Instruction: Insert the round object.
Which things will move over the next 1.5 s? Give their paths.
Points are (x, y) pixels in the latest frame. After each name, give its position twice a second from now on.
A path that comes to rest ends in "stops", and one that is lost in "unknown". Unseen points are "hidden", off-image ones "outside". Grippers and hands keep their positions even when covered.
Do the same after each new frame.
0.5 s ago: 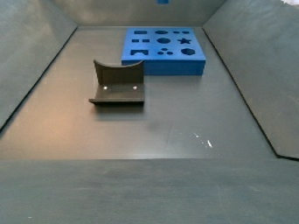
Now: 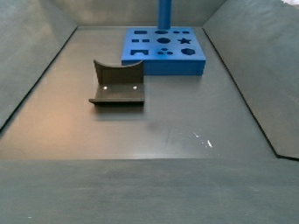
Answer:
blue cylindrical peg: (164, 14) (165, 21) stops

